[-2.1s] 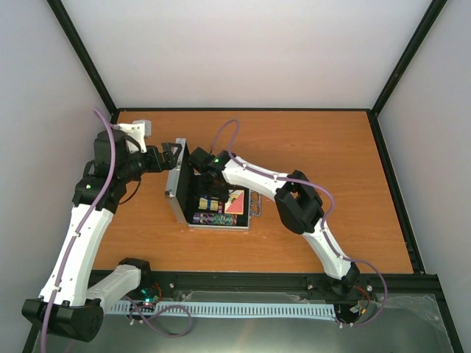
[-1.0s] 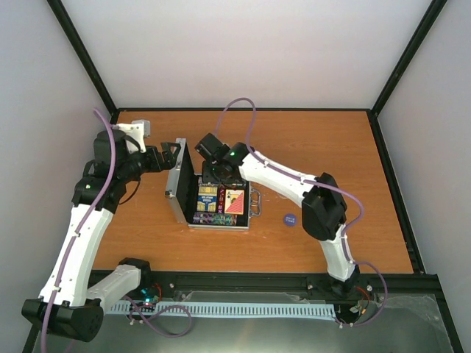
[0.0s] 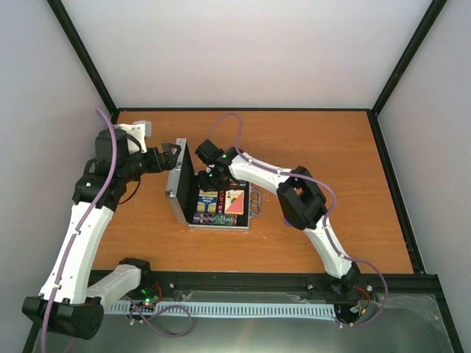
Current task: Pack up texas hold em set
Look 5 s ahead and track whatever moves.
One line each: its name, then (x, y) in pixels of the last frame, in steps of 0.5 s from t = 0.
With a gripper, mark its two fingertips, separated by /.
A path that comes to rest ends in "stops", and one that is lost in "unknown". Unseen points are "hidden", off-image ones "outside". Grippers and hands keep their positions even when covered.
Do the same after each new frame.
clear dealer button: hidden hidden (284, 193) hidden (284, 193) (285, 193) (280, 195) (225, 197) (208, 199) stops
robot's left gripper: (153, 150)/(179, 148) (151, 147)/(178, 145) (148, 143)/(175, 141) (147, 146)/(175, 143) (144, 150)/(172, 146) (144, 150)/(172, 146) (145, 152)/(172, 148) stops
robot's right gripper: (204, 191)/(209, 190) (204, 187)/(216, 185) (256, 179)/(284, 177) (276, 194)/(302, 195) (275, 192)/(296, 191) (277, 191)/(294, 191) (273, 194)/(289, 191) (211, 193)/(225, 187) (201, 199)/(215, 192) (201, 197)/(215, 190) (200, 198)/(218, 188)

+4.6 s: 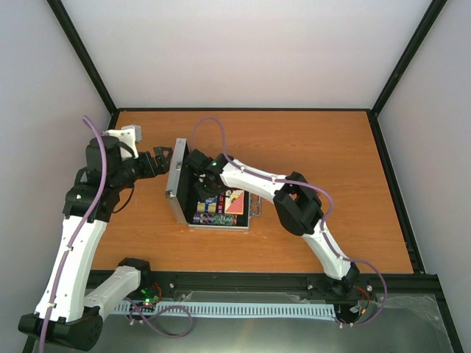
robot's right gripper: (201, 197)/(215, 190) (206, 196)/(225, 185) (288, 190)/(313, 192) (299, 189)/(324, 195) (302, 192)/(323, 198) (303, 193)/(321, 197) (305, 194)/(318, 197) (304, 192)/(322, 196) (303, 191)/(324, 194) (306, 189)/(324, 190) (307, 189)/(323, 190)

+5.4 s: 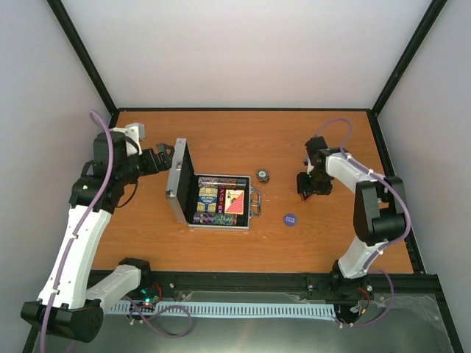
red and black triangular marker: (306, 195) (233, 197) (224, 203) (220, 206) stops
robot's right gripper: (299, 193)/(316, 194) (230, 191)/(245, 186) (218, 204)/(231, 195) (215, 208)/(227, 198) (212, 210)/(224, 197) (212, 205)/(228, 189) (267, 218)/(292, 213) (278, 223)/(300, 223) (280, 221)/(299, 222) (281, 221)/(297, 222) (281, 220)/(295, 220)

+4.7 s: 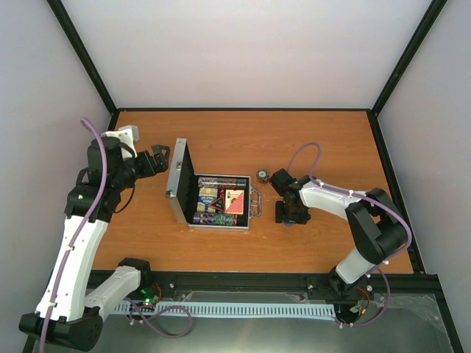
blue round blind button: (288, 219) (288, 219) (260, 204) (238, 195) stops
robot's left gripper: (141, 155)/(168, 148) (140, 155)/(168, 148) (140, 155)/(168, 148) (140, 155)/(167, 148) (136, 154)/(164, 147) (134, 154)/(163, 147) stops
robot's right gripper: (281, 220)/(296, 221) (280, 220)/(293, 220) (257, 203)/(270, 202) (227, 197)/(246, 193) (260, 187)/(280, 185) (253, 173)/(276, 173) (254, 176)/(276, 177) (257, 178)/(275, 180) (257, 178)/(271, 181) stops

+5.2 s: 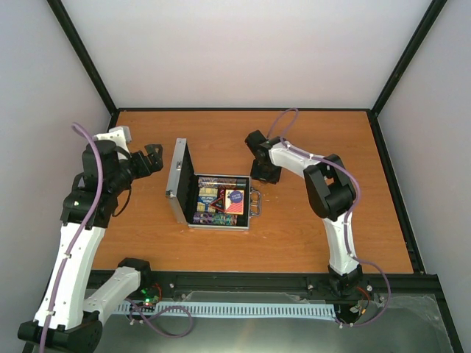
small stack of poker chips: (263, 177) (265, 182) (272, 197) (274, 200) (275, 201) (277, 202) hidden hidden hidden hidden hidden
robot's left gripper: (131, 155)/(160, 146) (130, 150)/(159, 141) (143, 146)/(170, 139) (162, 138)/(184, 132) (199, 139)/(219, 137) (225, 149)/(238, 144) (238, 156)/(249, 151) (251, 165)/(261, 159) (255, 173)/(263, 166) (259, 177)/(266, 168) (262, 181)/(268, 172)
robot's right gripper: (259, 180)/(269, 182) (259, 185)/(269, 185) (266, 200)/(277, 199) (268, 207)/(278, 205) (268, 205)/(279, 204) (271, 205)/(282, 203) (274, 204)/(285, 201) (274, 201)/(285, 198) (269, 192)/(279, 189) (264, 190)/(274, 186) (260, 186)/(270, 181)

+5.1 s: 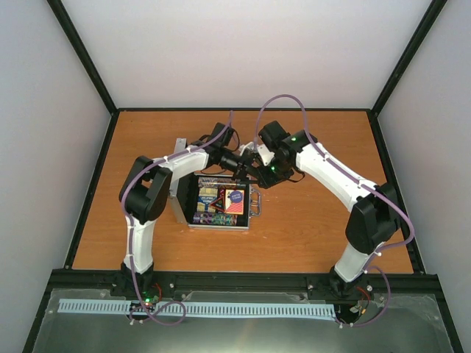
small stack of poker chips: hidden hidden hidden (262, 188) (263, 188) (263, 182) (253, 188) (248, 200) (246, 209) (243, 216) (241, 218)
robot's left gripper: (264, 182)/(269, 173) (265, 185)/(271, 175) (266, 184)/(270, 179) (266, 185)/(269, 179) (266, 186)/(270, 181) (265, 182)/(269, 177) (250, 180)/(257, 178) (244, 197)/(253, 195) (244, 209)/(253, 208) (242, 212)/(252, 211) (237, 214)/(246, 213)
robot's right gripper: (260, 186)/(269, 181) (259, 187)/(269, 183) (259, 188)/(268, 184) (258, 189)/(268, 185) (249, 194)/(268, 186) (252, 177)/(277, 168) (268, 170)/(297, 168) (273, 171)/(302, 171) (274, 168)/(301, 171) (270, 178)/(297, 181) (268, 178)/(295, 180)

